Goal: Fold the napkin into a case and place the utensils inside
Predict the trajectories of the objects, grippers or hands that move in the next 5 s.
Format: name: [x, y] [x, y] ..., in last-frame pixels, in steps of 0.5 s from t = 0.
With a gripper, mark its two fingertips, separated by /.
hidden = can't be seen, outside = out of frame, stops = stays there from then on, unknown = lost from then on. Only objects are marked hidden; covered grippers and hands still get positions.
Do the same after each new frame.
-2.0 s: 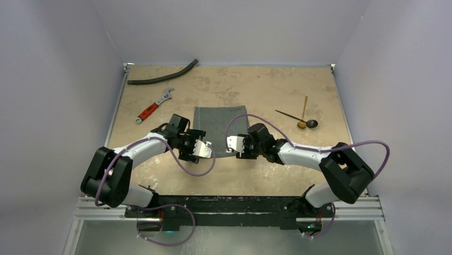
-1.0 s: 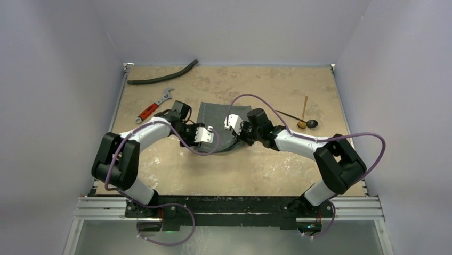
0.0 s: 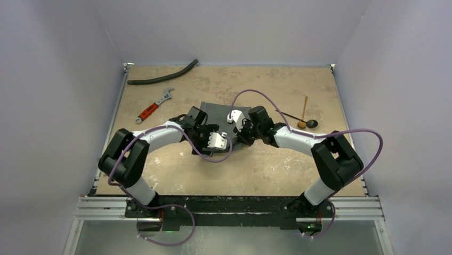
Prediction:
robot's left gripper: [210, 136]/[206, 153] [212, 139]/[212, 141] [212, 140]/[212, 141] [209, 144]/[208, 145] [205, 147]/[204, 148] [212, 131]/[212, 132] [216, 126]/[216, 127] [216, 127]/[216, 128] [216, 126]/[216, 127] stops
robot's right gripper: [238, 140]/[238, 139] [238, 138]/[242, 132] [231, 121]/[232, 120] [222, 127]/[222, 127] [219, 129]/[219, 129] [220, 132]/[220, 132] [220, 133]/[220, 133] [223, 135]/[223, 135] [236, 123]/[240, 120] [234, 144]/[240, 135] [231, 142]/[240, 132]

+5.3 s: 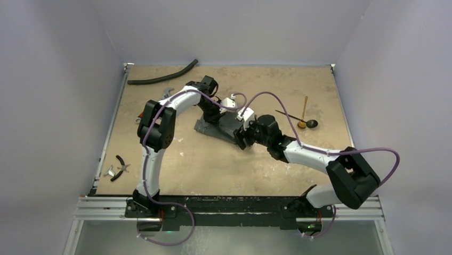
robot's left gripper: [217, 125]/[217, 125] [217, 125]/[217, 125] [217, 125]/[217, 128] [217, 113]/[218, 120] [229, 110]/[231, 118] [228, 114]/[229, 119] [228, 112]/[230, 118] [230, 109]/[233, 115] [230, 109]/[233, 115] [216, 97]/[221, 107] [193, 123]/[200, 130]
robot's right gripper: [232, 139]/[242, 128] [234, 143]/[241, 130] [239, 137]/[244, 130] [239, 133]/[243, 128] [237, 133]/[245, 126] [242, 122]/[252, 115] [243, 136]/[243, 136] [236, 130]/[236, 130] [239, 130]/[239, 130] [238, 124]/[238, 124] [231, 111]/[231, 111]

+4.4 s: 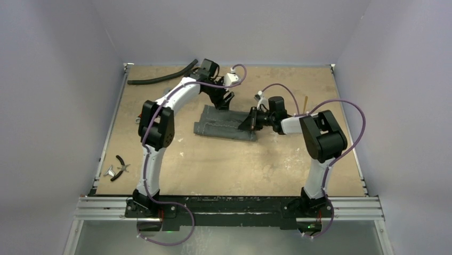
dark grey cloth napkin: [226, 124] [227, 124] [227, 125] [229, 128] [231, 130] [231, 130] [232, 132] [232, 134] stops
robot's left gripper: [224, 100]/[229, 109] [193, 118]/[199, 125] [199, 121]/[200, 123] [204, 119]/[204, 119] [196, 110]/[202, 115] [202, 126]/[204, 127] [208, 120]/[208, 120] [213, 108]/[214, 108] [223, 104]/[224, 105] [230, 104]/[236, 111] [225, 99]/[232, 105]
robot's right gripper: [239, 127]/[239, 127] [232, 107]/[233, 107] [233, 122]/[233, 122] [235, 127]/[235, 127] [234, 117]/[234, 117] [234, 121]/[234, 121] [236, 126]/[236, 126] [236, 134]/[236, 134] [231, 135]/[231, 135] [235, 141]/[235, 141] [238, 136]/[238, 136]

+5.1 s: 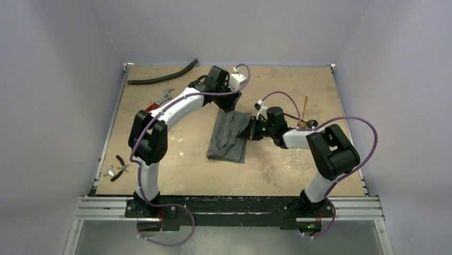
robot's left gripper: [228, 103]/[234, 109] [227, 114]/[232, 118] [231, 117]/[233, 118] [234, 117]/[235, 117] [237, 120]/[240, 122] [235, 106]/[243, 115] [218, 143]/[221, 154] [223, 145]/[225, 154] [225, 150]/[225, 151] [229, 148]/[229, 149] [225, 154]/[225, 155]

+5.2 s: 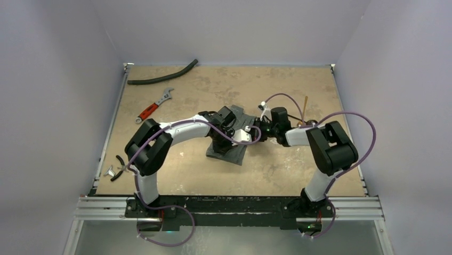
robot's left gripper: [224, 154]/[224, 154] [222, 152]/[222, 154] [213, 148]/[213, 149] [209, 130]/[208, 145] [207, 130]/[206, 144] [213, 123]/[215, 126] [212, 128]/[214, 131] [211, 131]/[211, 132] [210, 128]/[210, 128] [209, 129]/[210, 129] [207, 134]/[207, 134]
robot's right gripper: [243, 138]/[243, 138] [236, 118]/[236, 118] [232, 123]/[232, 123] [241, 133]/[241, 133] [246, 130]/[246, 130] [234, 129]/[234, 129] [228, 136]/[228, 136] [224, 137]/[224, 137] [215, 143]/[215, 143] [214, 151]/[214, 151] [215, 149]/[215, 149]

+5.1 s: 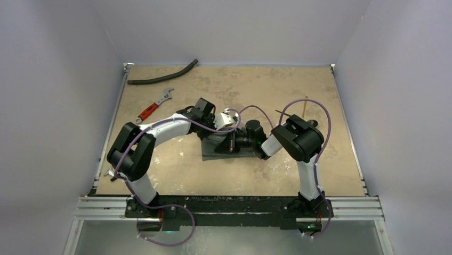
robot's left gripper: [208, 134]/[208, 135] [206, 134]/[207, 137] [211, 123]/[213, 129] [203, 143]/[203, 152] [206, 149]/[203, 160] [208, 150]/[204, 158] [207, 153]/[207, 154] [211, 148]/[211, 148] [209, 151]/[209, 152] [207, 150]/[207, 151] [204, 151]/[204, 152]
robot's right gripper: [215, 149]/[215, 149] [220, 136]/[220, 136] [213, 122]/[213, 122] [209, 132]/[209, 132] [209, 127]/[209, 127] [214, 133]/[214, 133] [217, 138]/[217, 138] [218, 138]/[218, 138] [224, 117]/[237, 109] [234, 135]/[247, 124] [217, 160]/[227, 143]

